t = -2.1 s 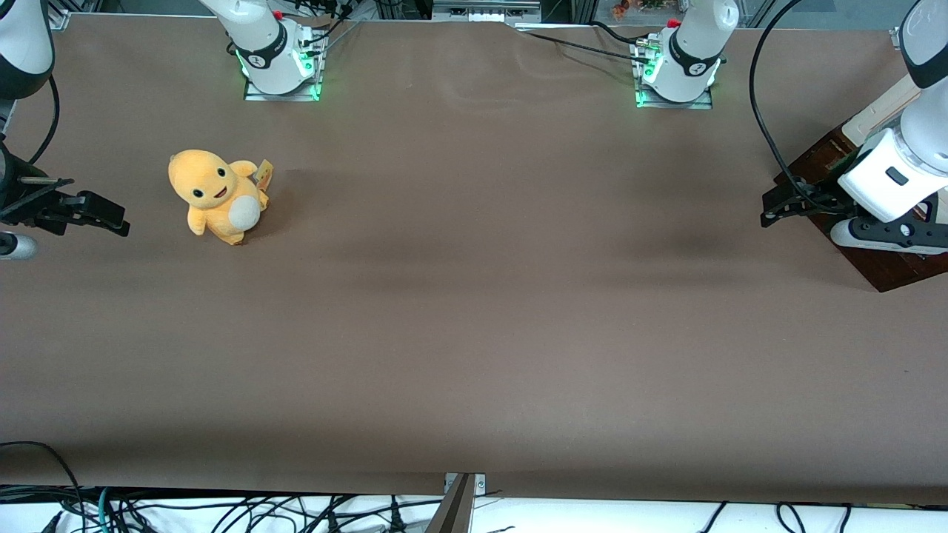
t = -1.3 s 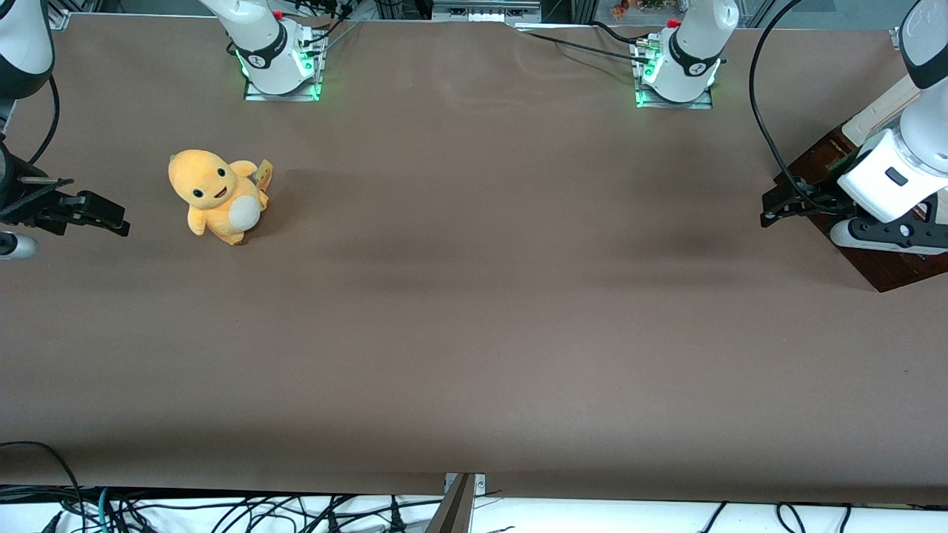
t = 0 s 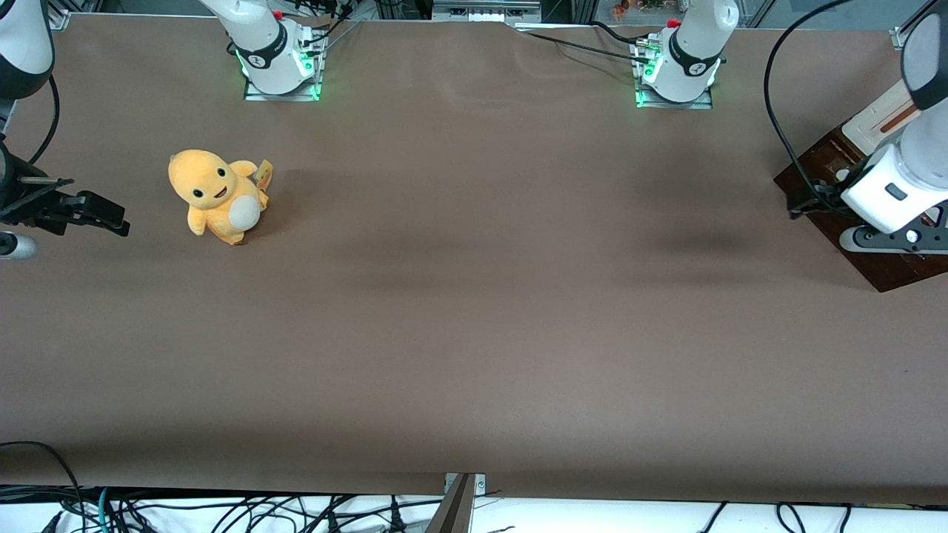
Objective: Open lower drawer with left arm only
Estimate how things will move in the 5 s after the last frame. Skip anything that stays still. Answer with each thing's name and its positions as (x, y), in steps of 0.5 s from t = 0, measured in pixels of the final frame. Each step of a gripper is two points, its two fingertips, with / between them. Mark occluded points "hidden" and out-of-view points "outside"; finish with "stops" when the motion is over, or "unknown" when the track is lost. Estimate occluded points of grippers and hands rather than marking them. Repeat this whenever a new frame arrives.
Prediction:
gripper: (791, 214)/(853, 215) (803, 228)/(865, 222) (801, 218)/(853, 211) (811, 219)/(851, 202) (831, 222)/(864, 207) (842, 213)/(872, 199) (852, 210)/(872, 201) (862, 207)/(871, 203) (861, 209)/(868, 205) (859, 210)/(866, 206) (852, 215)/(859, 212)

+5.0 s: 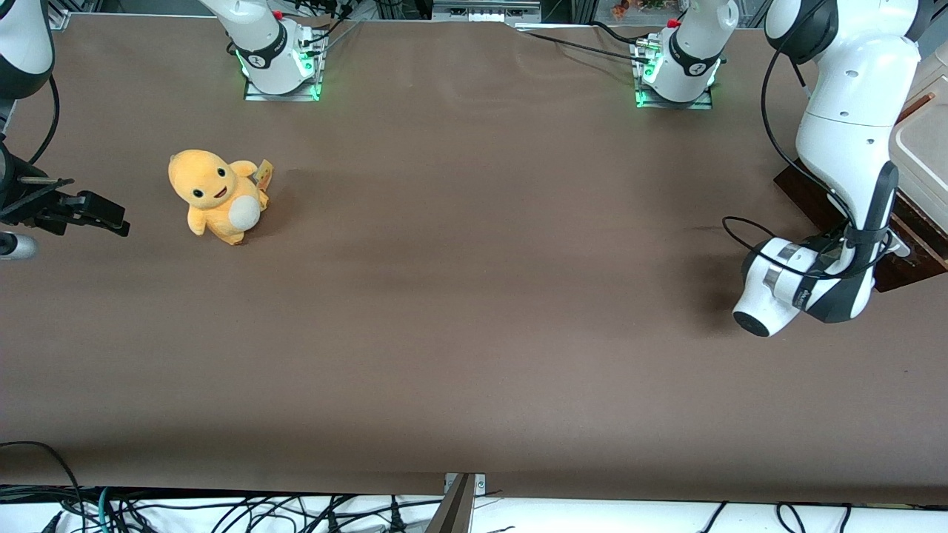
lower wooden drawer with white handle: (895, 200) (888, 206) (882, 209) stops
gripper: (852, 215)/(859, 212) (844, 222)/(851, 218) (840, 224)/(847, 221) (835, 227)/(842, 224) (829, 231)/(849, 221) (818, 244)/(853, 225) (777, 249)/(817, 227) (750, 247)/(798, 222) (764, 245)/(821, 229) (765, 239)/(820, 236) (740, 218)/(795, 220)

